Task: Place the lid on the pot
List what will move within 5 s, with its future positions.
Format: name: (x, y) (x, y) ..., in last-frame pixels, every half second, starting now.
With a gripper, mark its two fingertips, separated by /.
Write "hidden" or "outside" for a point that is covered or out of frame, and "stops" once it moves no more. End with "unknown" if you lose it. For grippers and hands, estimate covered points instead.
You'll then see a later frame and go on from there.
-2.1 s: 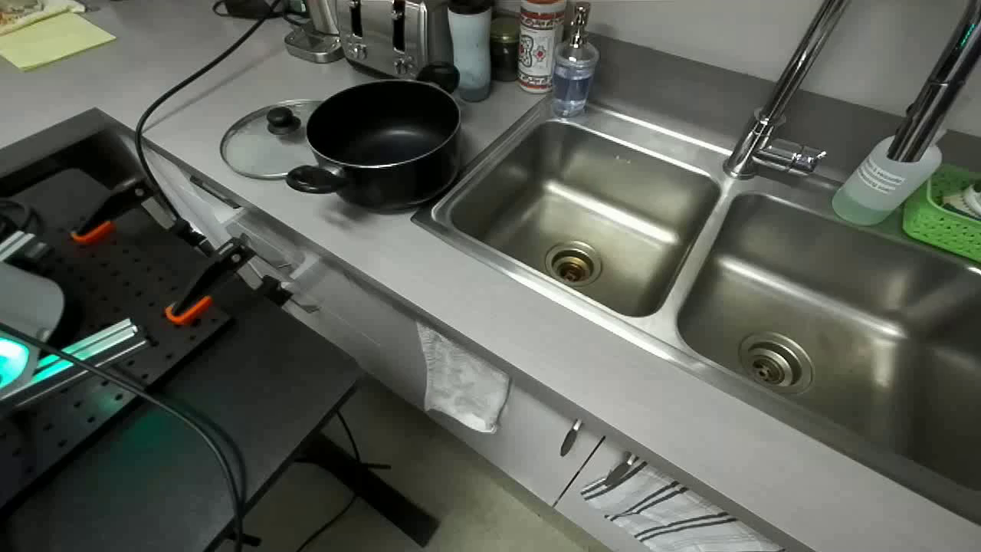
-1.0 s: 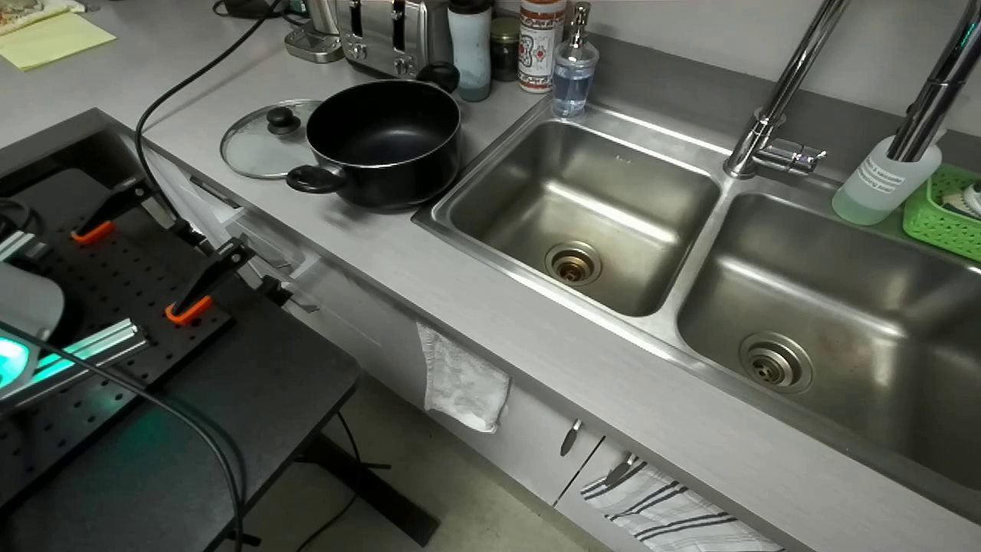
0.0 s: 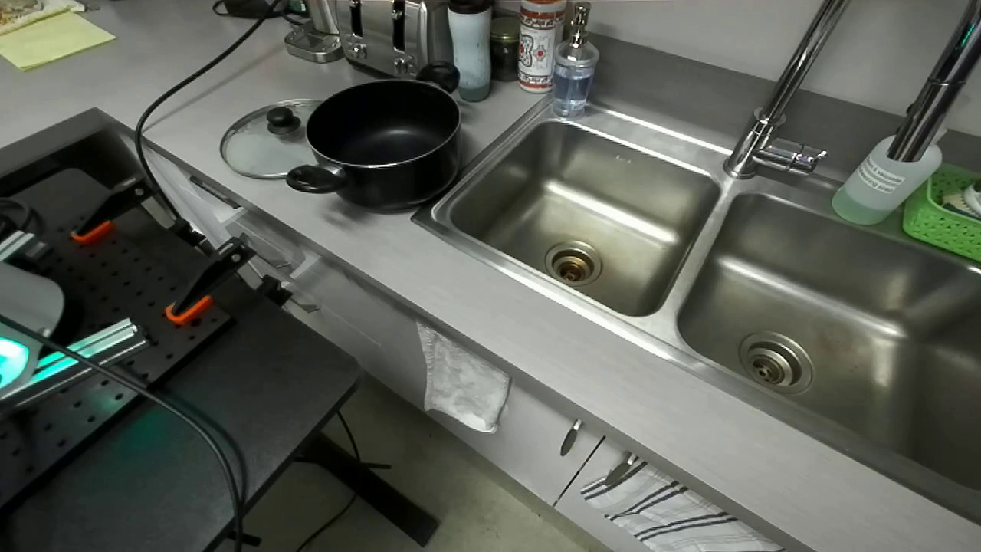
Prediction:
gripper: outside outside outside outside (294, 11)/(237, 29) (297, 38)/(245, 57) (295, 66)/(248, 87) (296, 87)/(253, 108) (299, 95)/(260, 116) (299, 106)/(262, 125) (298, 114)/(271, 129)

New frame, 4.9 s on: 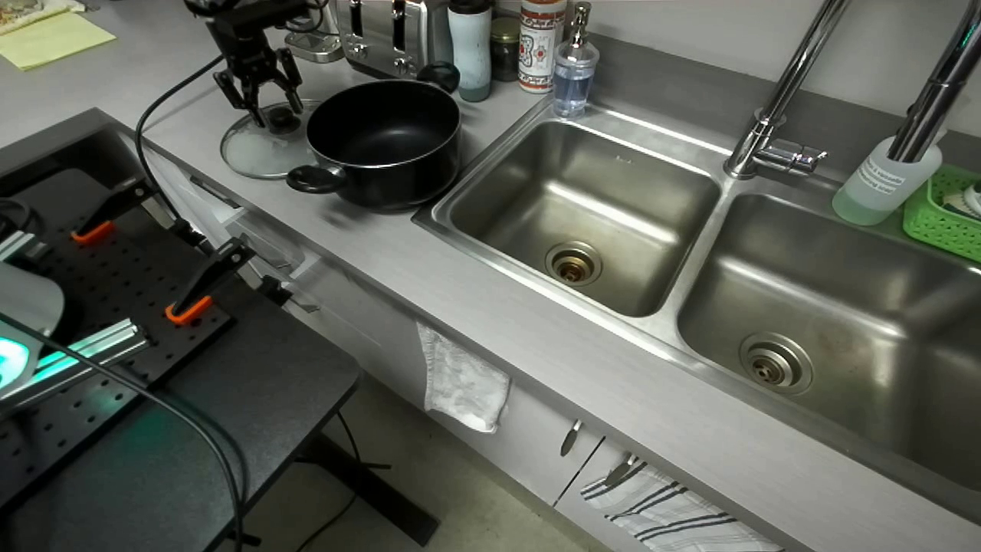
glass pot lid with black knob: (285, 140) (285, 139) (279, 133) (260, 109) (245, 86) (236, 62) (234, 48) (242, 32) (264, 20) (288, 18) (308, 26)
gripper: (298, 113)/(269, 129) (296, 117)/(277, 127) (288, 111)/(270, 122) (268, 87)/(250, 99) (251, 62)/(231, 74) (241, 39)/(219, 51) (239, 22)/(214, 34) (248, 6)/(220, 16) outside/(238, 4) outside/(262, 0) (312, 4)/(283, 5)

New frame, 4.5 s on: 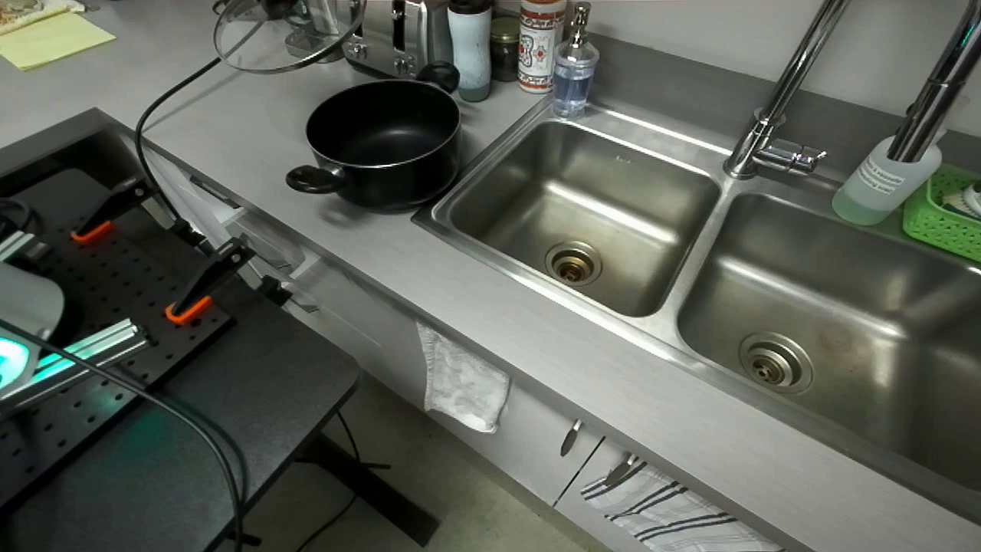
glass pot lid with black knob: (290, 18) (310, 27) (330, 35) (345, 52) (354, 71) (361, 86) (367, 92) (372, 99) (375, 106) (375, 111) (378, 114)
gripper: outside/(264, 0) (314, 4)/(284, 5) (335, 15)/(307, 13) (349, 32)/(321, 28) (356, 53)/(330, 45) (363, 70)/(339, 60) (372, 76)/(349, 65) (377, 82)/(354, 71) (379, 91)/(357, 79) (380, 97)/(358, 84) (384, 99)/(362, 85)

